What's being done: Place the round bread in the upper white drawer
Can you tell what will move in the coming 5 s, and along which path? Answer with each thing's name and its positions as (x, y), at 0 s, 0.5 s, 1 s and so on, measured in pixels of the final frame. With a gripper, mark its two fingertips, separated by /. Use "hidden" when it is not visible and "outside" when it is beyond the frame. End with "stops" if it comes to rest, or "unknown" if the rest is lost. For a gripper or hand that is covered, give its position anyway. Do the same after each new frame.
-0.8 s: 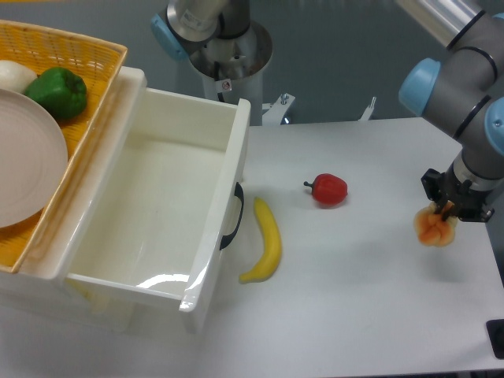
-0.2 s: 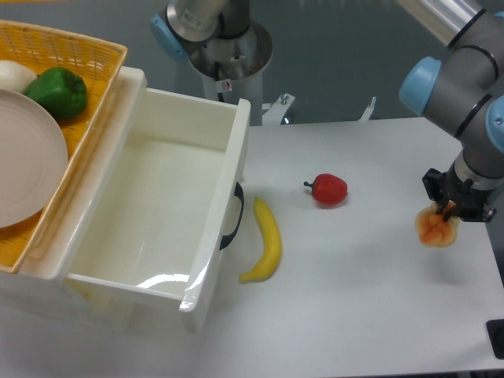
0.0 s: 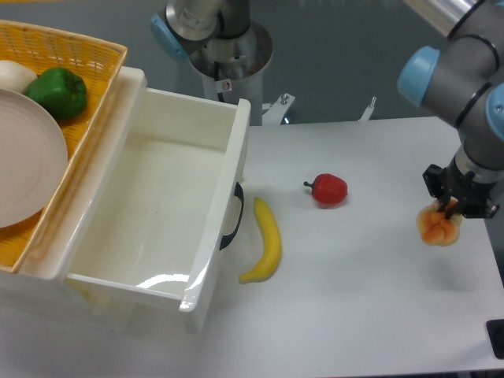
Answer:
round bread roll: (439, 224) (421, 195) (351, 187) (270, 185) (204, 188) (170, 184) (153, 178) stops
gripper: (437, 217)/(437, 217) (423, 181)/(423, 181) (353, 170)/(353, 170) (276, 171)/(276, 171) (190, 177)/(190, 177) (179, 185)/(151, 172) (182, 186)/(134, 163) (206, 193)/(155, 172) (294, 204)/(240, 184) (371, 200)/(323, 176) (416, 209)/(374, 183)

